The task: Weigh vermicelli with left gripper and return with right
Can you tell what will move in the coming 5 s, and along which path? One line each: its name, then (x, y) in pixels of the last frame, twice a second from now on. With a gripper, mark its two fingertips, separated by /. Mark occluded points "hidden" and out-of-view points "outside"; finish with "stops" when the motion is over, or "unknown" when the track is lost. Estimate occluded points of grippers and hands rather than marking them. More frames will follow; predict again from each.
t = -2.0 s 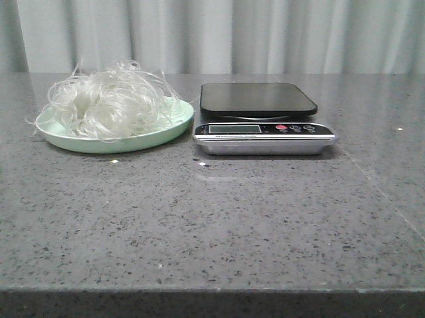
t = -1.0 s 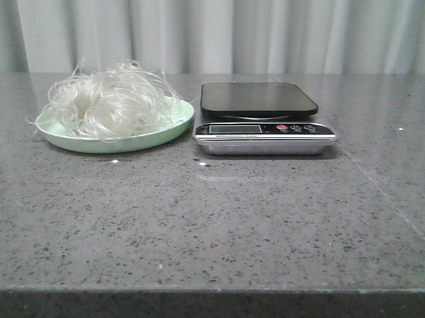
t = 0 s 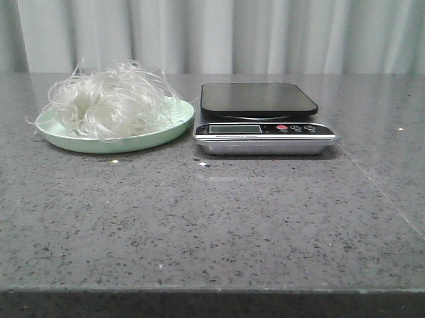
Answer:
white vermicelli bundle: (110, 102) (110, 102) (110, 102) (112, 100) (115, 94) (191, 27) (252, 62) (269, 77) stops
left gripper: outside outside outside (70, 55)/(114, 54) (89, 62)/(119, 63) outside (238, 48)/(260, 48) (228, 31)/(276, 21) outside outside outside

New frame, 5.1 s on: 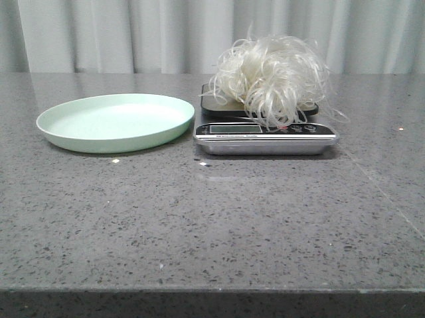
white vermicelli bundle: (271, 78) (271, 78) (271, 78) (271, 78) (271, 78) (270, 79) (267, 84) (231, 47) (163, 26) (127, 74) (106, 102)
digital kitchen scale: (264, 119) (264, 119) (264, 119) (264, 119) (264, 119) (264, 119) (264, 119) (255, 118) stops
right gripper: outside outside outside outside outside outside (243, 76)/(283, 70) (217, 32)/(239, 30) outside outside (131, 10)/(180, 10)

